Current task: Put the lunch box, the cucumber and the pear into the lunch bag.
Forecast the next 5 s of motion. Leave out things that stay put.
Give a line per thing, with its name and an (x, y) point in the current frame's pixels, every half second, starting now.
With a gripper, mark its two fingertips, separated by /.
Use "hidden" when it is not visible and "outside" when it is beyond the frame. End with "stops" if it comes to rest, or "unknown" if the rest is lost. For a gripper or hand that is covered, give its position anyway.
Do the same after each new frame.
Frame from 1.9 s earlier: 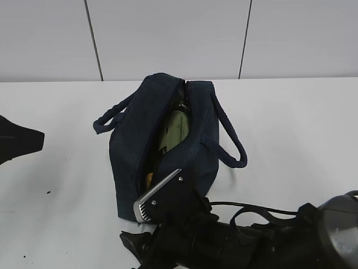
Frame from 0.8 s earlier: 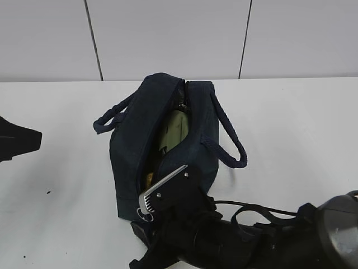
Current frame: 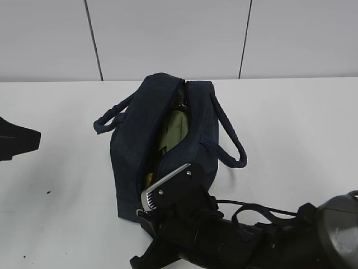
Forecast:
robot's left gripper: (24, 138)/(38, 140) (24, 138)/(38, 140) (24, 138)/(38, 140) (24, 138)/(38, 140) (51, 141)/(65, 153) (97, 175)/(106, 190) (112, 175)/(119, 192) (133, 198)/(134, 201) stops
robot's right gripper: (144, 221)/(147, 219) (146, 225)/(146, 225) (143, 218)/(144, 218) (145, 207)/(145, 207) (128, 186)/(128, 186) (128, 187)/(128, 186) (128, 187)/(128, 186) (128, 188)/(129, 188) (121, 164)/(121, 164) (146, 114)/(146, 114) (180, 77)/(180, 77)

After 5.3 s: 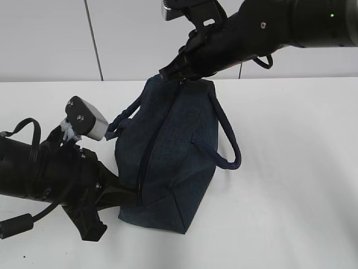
navy lunch bag: (167, 152) (167, 153) (167, 153) (167, 154) (168, 154) (167, 155) (163, 150) (152, 147) (141, 146) (118, 145) (118, 145)
robot's left gripper: (135, 198)/(135, 198) (135, 197)/(135, 198) (112, 136)/(125, 148) (131, 78)/(145, 82) (149, 93)/(162, 95) (160, 113)/(161, 114) (156, 100)/(157, 101) (149, 85)/(150, 85) (143, 78)/(153, 80) (88, 101)/(103, 106) outside/(5, 71)
robot's right gripper: (181, 69)/(181, 69) (191, 78)/(191, 78) (186, 80)/(186, 80) (185, 81)/(186, 81) (185, 81)/(185, 81) (185, 82)/(185, 82) (188, 69)/(188, 69) (195, 92)/(195, 92) (191, 91)/(203, 90) (192, 55)/(216, 54) (247, 65)/(278, 57)

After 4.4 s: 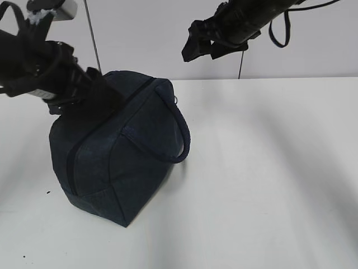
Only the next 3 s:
robot's left gripper: (110, 94)/(125, 99) (3, 70)/(23, 76) outside outside stops
robot's right gripper: (186, 58)/(210, 56) (238, 58)/(267, 52) (336, 138)/outside outside outside stops

